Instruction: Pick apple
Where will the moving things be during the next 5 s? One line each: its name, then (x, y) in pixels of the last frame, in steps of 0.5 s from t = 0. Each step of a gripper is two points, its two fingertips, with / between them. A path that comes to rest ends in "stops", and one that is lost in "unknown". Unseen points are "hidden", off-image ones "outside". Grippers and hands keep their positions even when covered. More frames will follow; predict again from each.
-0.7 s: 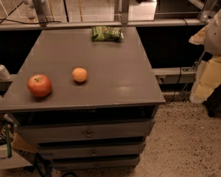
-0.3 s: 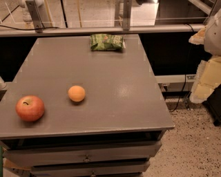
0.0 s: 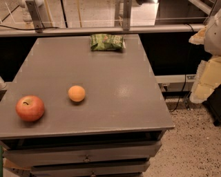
robot gripper: (196, 101)/(190, 41) (162, 99)/(157, 38) (144, 99)/(139, 37) (134, 99)/(129, 36) (114, 101)/(106, 41) (89, 104)/(77, 49) (64, 107)/(48, 56) (48, 117)/(31, 68) (40, 121)/(24, 78) (35, 122)/(22, 87) (30, 123)/(21, 96)

